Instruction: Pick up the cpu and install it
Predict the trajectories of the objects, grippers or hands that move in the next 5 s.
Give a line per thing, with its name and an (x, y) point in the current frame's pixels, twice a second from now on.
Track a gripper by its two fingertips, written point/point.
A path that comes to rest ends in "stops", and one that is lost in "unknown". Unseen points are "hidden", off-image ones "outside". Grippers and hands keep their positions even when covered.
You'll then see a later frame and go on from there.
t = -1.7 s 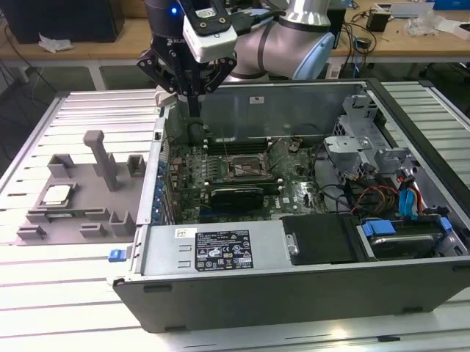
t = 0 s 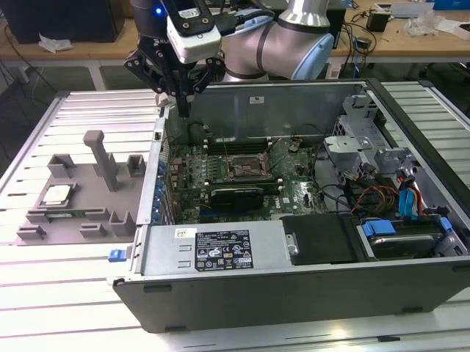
gripper: (186, 114)/(186, 114) (182, 115)/(182, 115) (178, 115)/(178, 115) (173, 115)/(173, 115) (169, 115)/(168, 115) (164, 115)/(163, 115) (159, 115)/(158, 115) (153, 115)/(153, 115) (148, 115)/(148, 115) (142, 115)/(142, 115) (133, 115)/(132, 115)

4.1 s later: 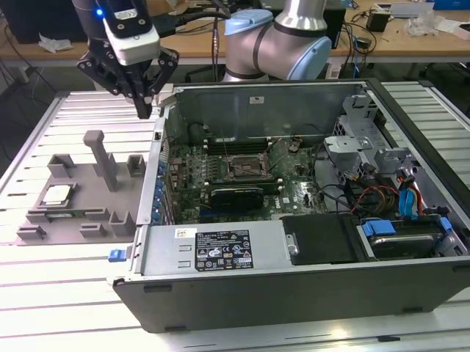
gripper: (147, 115)/(146, 115) (141, 115)/(140, 115) (131, 115)/(131, 115) (124, 116)/(124, 116) (117, 116)/(117, 116) (111, 116)/(110, 116) (104, 116)/(104, 116) (98, 116)/(98, 116) (92, 116)/(91, 116) (83, 116)/(83, 116) (76, 117)/(76, 117)

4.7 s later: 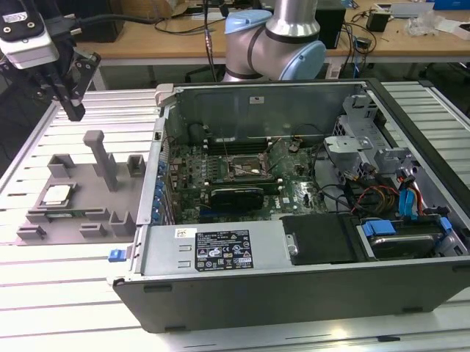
gripper: (80, 116)/(79, 116) (75, 118)/(75, 118) (70, 121)/(70, 121) (63, 124)/(63, 124) (56, 126)/(56, 126) (51, 128)/(50, 128) (45, 129)/(45, 129) (40, 131)/(39, 131) (35, 133)/(35, 133) (37, 134)/(37, 134) (39, 138)/(38, 138)

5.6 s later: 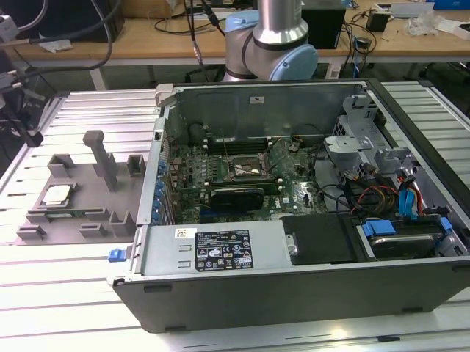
gripper: (36, 142)/(35, 142) (35, 143)/(34, 143) (34, 143)/(34, 143) (34, 143)/(34, 143) (32, 144)/(32, 144) (33, 149)/(33, 149) (36, 154)/(36, 154) (39, 159)/(38, 159) (40, 162)/(40, 162) (41, 164)/(41, 164) (42, 167)/(42, 167)

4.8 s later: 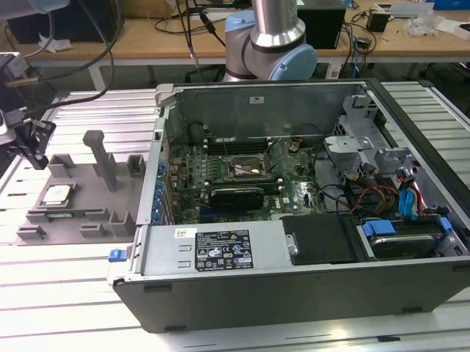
gripper: (42, 166)/(41, 166) (44, 170)/(44, 170) (47, 175)/(46, 175) (49, 179)/(49, 179) (52, 183)/(51, 183) (53, 187)/(53, 187) (53, 188)/(53, 188) (53, 188)/(53, 188) (57, 188)/(50, 188) (63, 188)/(43, 188) (65, 187)/(40, 187)

